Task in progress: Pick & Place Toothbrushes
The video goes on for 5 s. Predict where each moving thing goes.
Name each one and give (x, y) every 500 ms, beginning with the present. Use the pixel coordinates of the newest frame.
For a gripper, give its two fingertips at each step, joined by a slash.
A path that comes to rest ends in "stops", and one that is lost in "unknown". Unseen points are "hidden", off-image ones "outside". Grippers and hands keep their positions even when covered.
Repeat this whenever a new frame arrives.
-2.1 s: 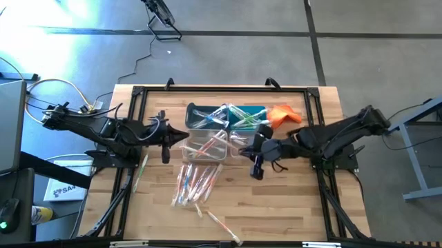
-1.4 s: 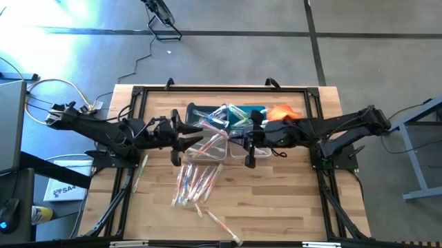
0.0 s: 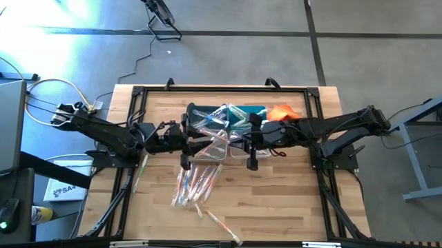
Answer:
wrapped orange toothbrush: (218, 138) (218, 138) (218, 138) (218, 138) (217, 136) (213, 130) (209, 137) (209, 141) stops
robot's left gripper: (213, 135)/(213, 142) (213, 134)/(214, 141) (213, 136)/(213, 137) (213, 135)/(213, 136) (213, 133)/(213, 134) (207, 125)/(207, 126) (207, 136)/(208, 136) (211, 137)/(211, 138) (211, 137)/(211, 138) (198, 137)/(204, 141) (199, 139)/(205, 145)
robot's right gripper: (230, 144)/(230, 144) (230, 143)/(230, 143) (230, 143)/(230, 143) (230, 144)/(230, 142) (233, 147)/(234, 132) (252, 132)/(253, 118) (249, 131)/(251, 117) stops

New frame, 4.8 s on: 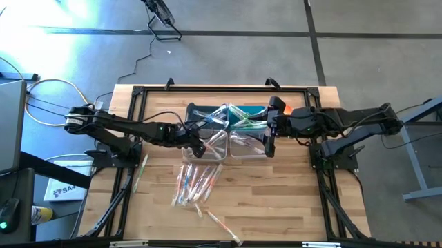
robot's left gripper: (197, 137)/(203, 142) (202, 137)/(207, 143) (206, 134)/(209, 140) (194, 151)/(195, 152) (186, 160)/(186, 160) (185, 171)/(185, 171) (179, 181)/(180, 181) (171, 178)/(172, 178) (172, 179)/(179, 182) (175, 182)/(181, 184) (175, 186)/(180, 187)

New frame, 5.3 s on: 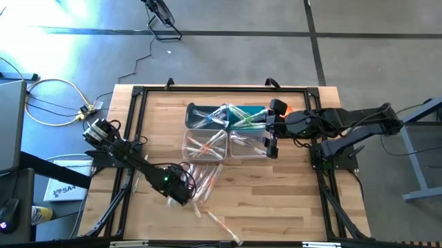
robot's left gripper: (175, 186)/(180, 187) (178, 181)/(183, 182) (176, 180)/(177, 181) (179, 183)/(179, 183) (175, 180)/(175, 180) (171, 177)/(171, 177) (182, 181)/(182, 181) (179, 183)/(179, 183) stops

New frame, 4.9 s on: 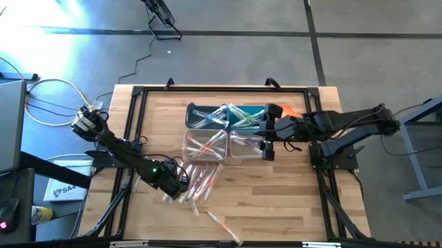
robot's left gripper: (177, 183)/(177, 183) (175, 181)/(175, 181) (174, 182)/(174, 182) (174, 182)/(174, 182) (163, 176)/(163, 176) (164, 179)/(164, 179) (162, 177)/(167, 180) (165, 175)/(170, 178) (167, 177)/(172, 179) (169, 179)/(171, 180) (165, 179)/(165, 179)

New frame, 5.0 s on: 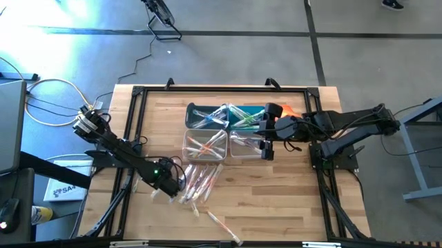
wrapped orange toothbrush: (166, 179) (165, 175) (172, 166) (185, 150) (199, 141) (207, 144) stops
robot's left gripper: (165, 179)/(165, 179) (165, 174)/(165, 174) (171, 172)/(172, 173) (187, 152)/(187, 153) (199, 140)/(199, 140) (208, 143)/(208, 143) (210, 147)/(210, 147) (204, 145)/(206, 148) (208, 143)/(212, 149) (206, 146)/(208, 149) (201, 165)/(201, 165)

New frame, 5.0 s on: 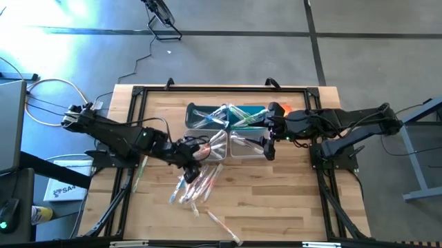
robot's left gripper: (201, 165)/(201, 165) (185, 181)/(185, 181) (173, 189)/(173, 189) (171, 187)/(175, 189) (172, 186)/(178, 189) (175, 190)/(180, 193) (174, 189)/(179, 192) (174, 188)/(177, 190) stops

